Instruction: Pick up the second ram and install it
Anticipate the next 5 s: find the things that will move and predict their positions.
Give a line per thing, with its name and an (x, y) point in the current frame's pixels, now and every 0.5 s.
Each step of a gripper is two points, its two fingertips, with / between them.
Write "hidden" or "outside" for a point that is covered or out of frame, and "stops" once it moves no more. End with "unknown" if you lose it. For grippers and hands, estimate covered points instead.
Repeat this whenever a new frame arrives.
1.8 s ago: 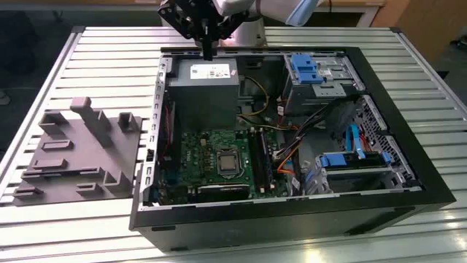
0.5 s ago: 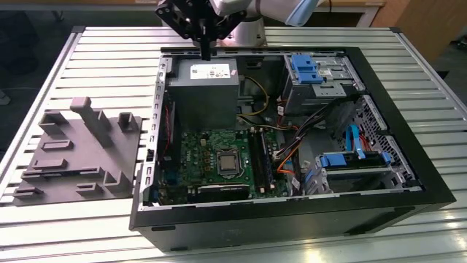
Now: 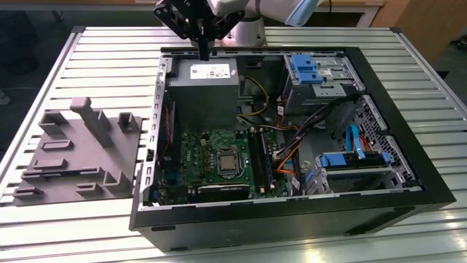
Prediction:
gripper: (205, 56)/(205, 56) (203, 56)/(203, 56) (202, 56)/(201, 56) (201, 56)/(201, 56) (200, 56)/(200, 56) (199, 56)/(199, 56) (198, 56)/(198, 56) (197, 56)/(197, 56) stops

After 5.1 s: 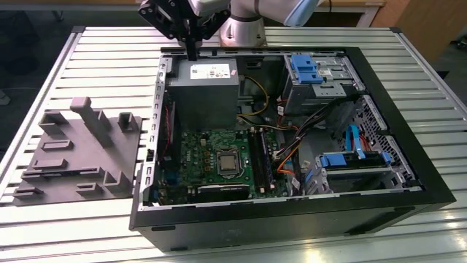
gripper: (193, 56)/(193, 56) (192, 56)/(192, 56) (191, 56)/(191, 56) (190, 56)/(189, 56) (189, 56)/(188, 56) (187, 56)/(187, 56) (186, 56)/(186, 56) (184, 56)/(184, 56) stops

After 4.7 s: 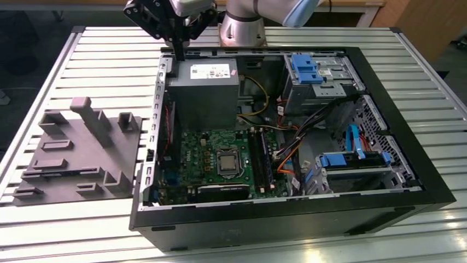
gripper: (182, 56)/(181, 56) (181, 56)/(180, 56) (180, 56)/(179, 56) (178, 56)/(178, 56) (177, 56)/(176, 56) (175, 56)/(175, 56) (174, 56)/(174, 56) (173, 56)/(173, 56) stops

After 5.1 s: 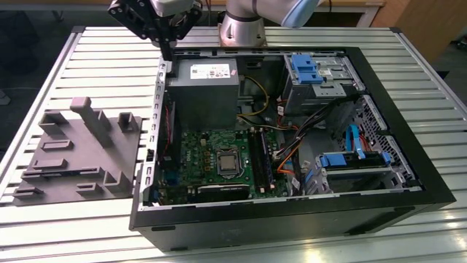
gripper: (170, 56)/(169, 56) (168, 56)/(168, 56) (167, 56)/(167, 56) (166, 56)/(166, 56) (165, 56)/(164, 56) (163, 56)/(163, 56) (161, 56)/(161, 56) (159, 56)/(159, 56) stops

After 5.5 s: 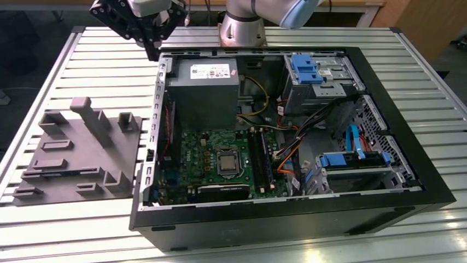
gripper: (155, 56)/(155, 56) (154, 56)/(153, 56) (152, 56)/(152, 56) (151, 56)/(150, 56) (149, 56)/(149, 56) (148, 56)/(148, 56) (148, 56)/(147, 56) (147, 56)/(146, 56) (145, 56)/(145, 56) stops

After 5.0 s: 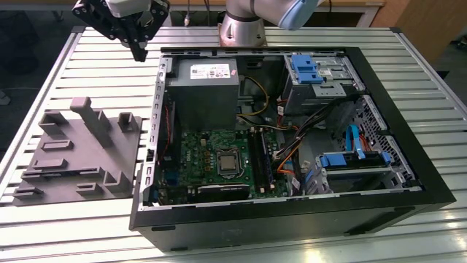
gripper: (142, 57)/(141, 57) (140, 57)/(139, 57) (138, 57)/(137, 57) (136, 57)/(136, 57) (134, 57)/(134, 57) (133, 57)/(132, 57) (131, 57)/(131, 57) (129, 57)/(129, 57) stops

